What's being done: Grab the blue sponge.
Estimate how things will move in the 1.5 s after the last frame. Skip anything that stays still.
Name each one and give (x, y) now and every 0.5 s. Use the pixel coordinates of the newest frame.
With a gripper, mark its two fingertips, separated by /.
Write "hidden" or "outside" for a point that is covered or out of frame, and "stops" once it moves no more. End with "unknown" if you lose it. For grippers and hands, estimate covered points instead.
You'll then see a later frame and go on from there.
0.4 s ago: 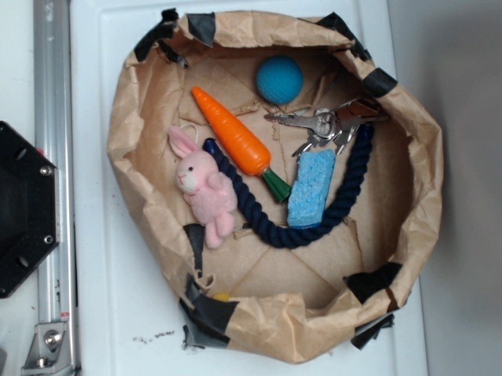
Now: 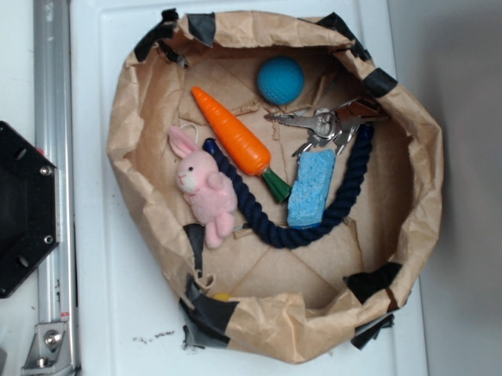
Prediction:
black robot gripper: outside (210, 239)/(213, 90) (263, 227)/(268, 92) (315, 202)/(323, 97)

